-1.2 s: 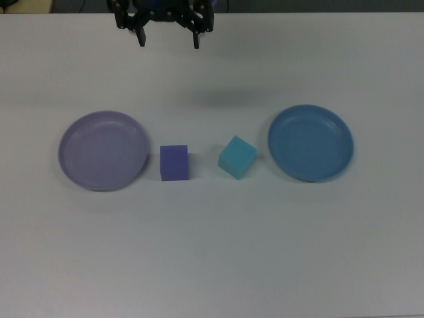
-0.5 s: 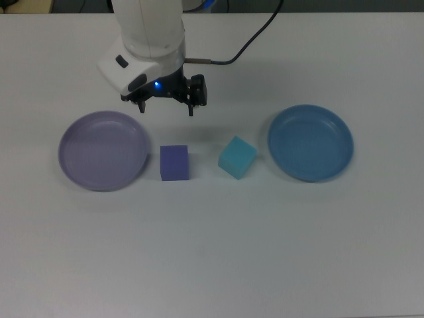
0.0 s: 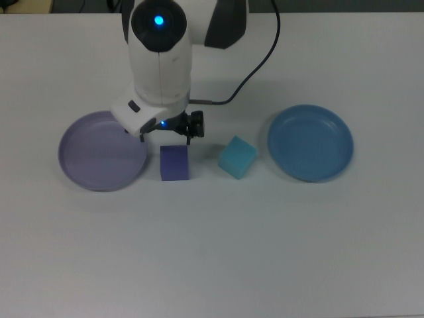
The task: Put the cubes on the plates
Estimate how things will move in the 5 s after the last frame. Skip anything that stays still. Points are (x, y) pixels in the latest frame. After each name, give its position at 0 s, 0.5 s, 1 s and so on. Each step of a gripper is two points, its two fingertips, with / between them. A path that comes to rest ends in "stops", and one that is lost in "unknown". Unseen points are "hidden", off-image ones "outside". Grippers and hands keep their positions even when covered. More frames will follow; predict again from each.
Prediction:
purple cube: (174, 163) (175, 163) (174, 165) (168, 166) (140, 159) (106, 149) stops
gripper: (144, 139)/(185, 142) (156, 150)/(195, 153) (154, 159)/(192, 162) (157, 162)/(183, 164) (129, 155)/(156, 159) (89, 142)/(116, 146) (86, 136)/(126, 140) (107, 109)/(150, 109) (198, 115)/(237, 128) (231, 123)/(262, 146) (227, 139)/(257, 161)

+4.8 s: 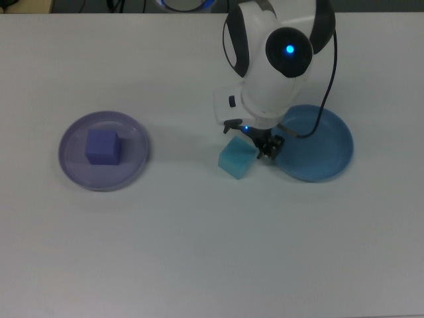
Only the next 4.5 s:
teal cube: (237, 157) (237, 157) (243, 160) (304, 130) (310, 126) stops
gripper: (228, 132)/(258, 155) (224, 146)/(253, 167) (232, 154)/(254, 169) (288, 126)/(313, 135) (295, 121)/(329, 132) (275, 93)/(314, 100) (170, 81)/(215, 85) (117, 57)/(165, 64) (113, 47)/(162, 54) (115, 48)/(163, 55)

